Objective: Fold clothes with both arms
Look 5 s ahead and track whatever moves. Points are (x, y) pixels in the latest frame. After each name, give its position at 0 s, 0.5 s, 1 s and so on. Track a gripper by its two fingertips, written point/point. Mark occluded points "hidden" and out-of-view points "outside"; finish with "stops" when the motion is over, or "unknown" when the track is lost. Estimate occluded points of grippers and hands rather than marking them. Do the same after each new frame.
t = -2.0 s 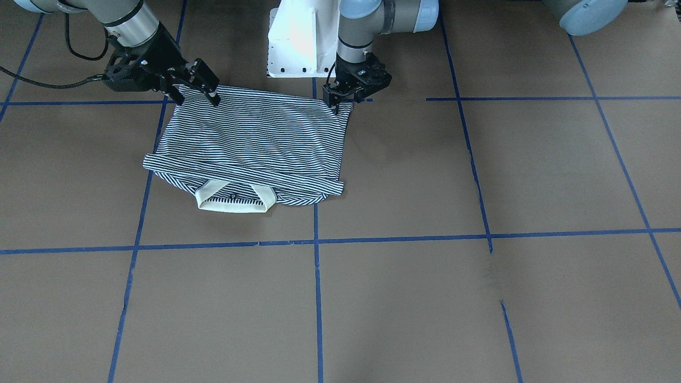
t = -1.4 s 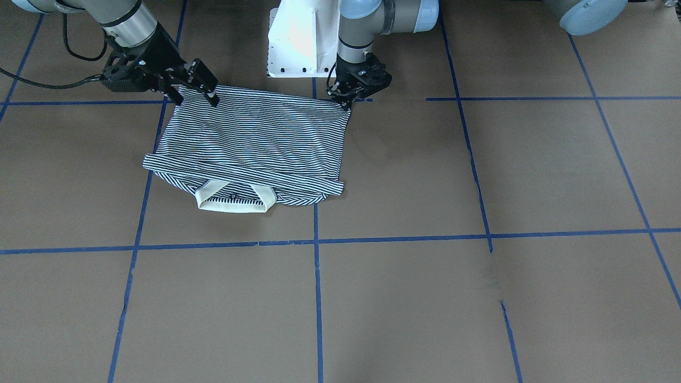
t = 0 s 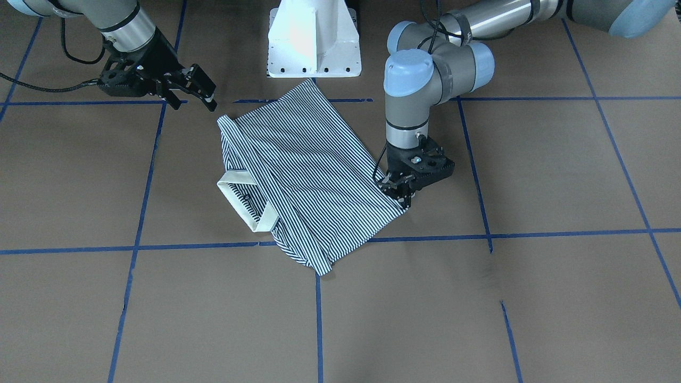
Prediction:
striped shirt with white collar: (305, 178) (317, 197) (328, 217) stops
robot's left gripper: (405, 209)/(404, 210) (399, 267)/(398, 268) (395, 299)/(393, 299) (431, 308)/(399, 317) (443, 267)/(402, 275) (435, 203)/(393, 207) (431, 185)/(390, 187) stops
robot's right gripper: (214, 109)/(181, 108) (214, 109)/(181, 108) (214, 108)/(181, 107) (220, 115)/(187, 114) (242, 133)/(207, 130) (283, 132)/(246, 129) (306, 130)/(271, 129) (299, 134)/(265, 132) (289, 135)/(255, 134) (268, 139)/(234, 137) (246, 142)/(210, 142)

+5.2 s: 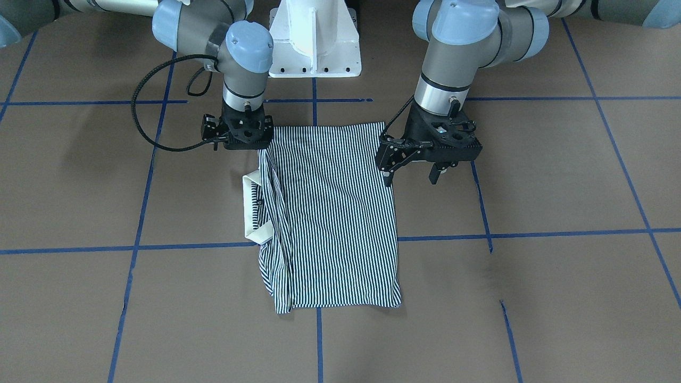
robot's right gripper: (254, 148)/(217, 149) (288, 182)/(251, 184) (288, 193)/(251, 196) (281, 194)/(245, 197) (259, 205)/(220, 209) (225, 214)/(183, 220) (266, 240)/(223, 248) (293, 251)/(251, 259) (288, 253)/(249, 261) (262, 263)/(222, 271) (229, 276)/(185, 287)

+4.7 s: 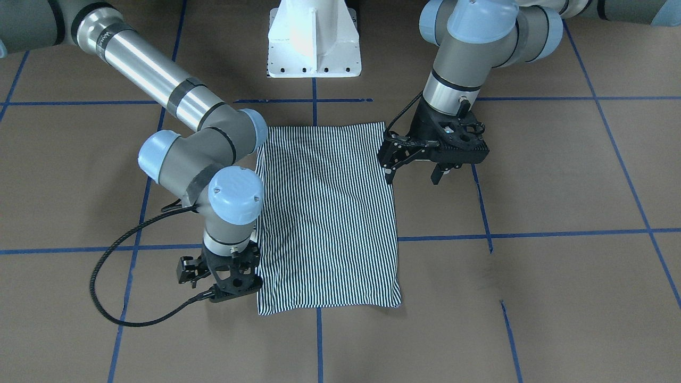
robot's left gripper: (432, 183)/(389, 182) (431, 176)/(390, 177) (406, 132)/(374, 142) (388, 110)/(362, 126) (393, 120)/(368, 136) (392, 122)/(368, 138) (387, 128)/(372, 138) (377, 133)/(377, 133) (378, 132)/(374, 134) (387, 125)/(366, 138) (389, 127)/(368, 140)
robot's right gripper: (239, 274)/(196, 284) (240, 264)/(195, 276) (251, 220)/(206, 230) (257, 201)/(213, 208) stops

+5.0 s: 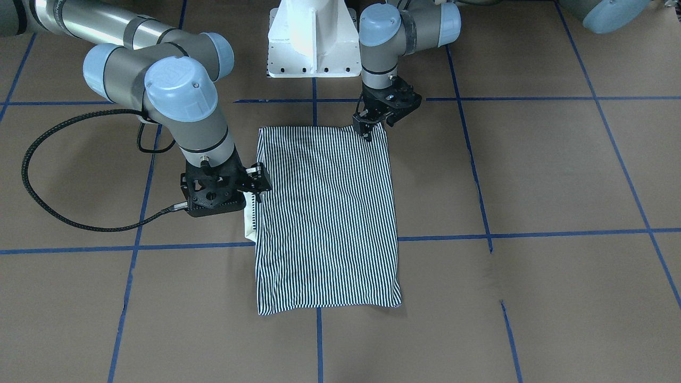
robot's left gripper: (389, 127)/(368, 141) (385, 130)/(370, 140) (375, 134)/(375, 135) (376, 133)/(376, 134) (377, 130)/(376, 130) stops
robot's right gripper: (258, 200)/(214, 207) (257, 200)/(214, 207) (257, 200)/(213, 207) (257, 199)/(214, 206) (268, 180)/(226, 182) (284, 155)/(246, 149) (300, 143)/(268, 129) (301, 146)/(277, 126) (300, 147)/(277, 126) stops

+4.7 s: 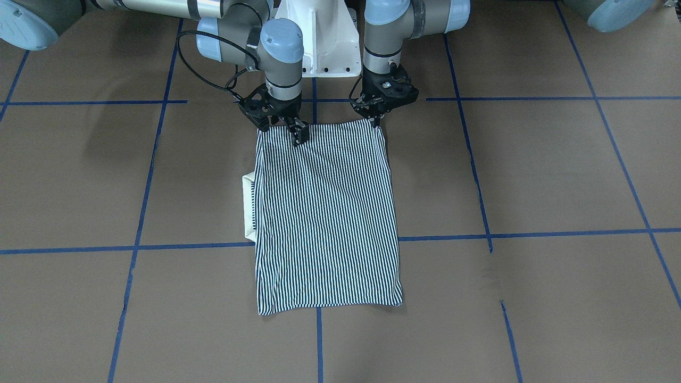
striped shirt with white collar: (325, 217) (324, 217) (324, 216) (322, 211) (319, 194) (317, 182) (318, 188) (318, 194) (319, 206) (320, 220) (320, 222)
robot's left gripper: (375, 126)/(374, 127) (375, 127)/(374, 127) (375, 128)/(375, 128) (373, 125)/(372, 125) (366, 104)/(365, 104) (360, 86)/(360, 86) (361, 105)/(361, 105) (364, 121)/(363, 121) (374, 161)/(374, 161) (416, 241)/(407, 245) (441, 249)/(411, 262)
robot's right gripper: (296, 144)/(275, 124) (294, 145)/(279, 130) (291, 139)/(289, 138) (293, 134)/(292, 133) (283, 115)/(282, 114) (288, 106)/(286, 105) (286, 124)/(285, 123) (292, 143)/(290, 142) (300, 184)/(298, 183) (294, 257)/(284, 250) (287, 283)/(258, 263)

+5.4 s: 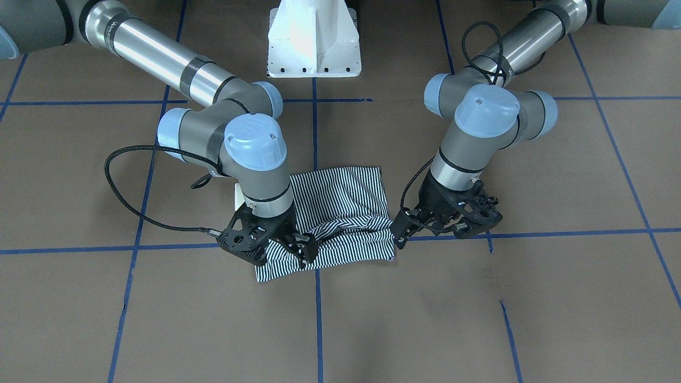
robot's left gripper: (433, 235)/(400, 246) (465, 238)/(430, 248) (471, 239)/(436, 249) (472, 239)/(437, 249) (473, 240)/(438, 249) (538, 253)/(499, 258) outside/(653, 253) outside outside outside outside
robot's right gripper: (302, 265)/(266, 248) (322, 227)/(283, 222) (310, 235)/(271, 237) (275, 283)/(232, 289) (246, 314)/(199, 322) (185, 302)/(127, 312) outside outside outside outside outside

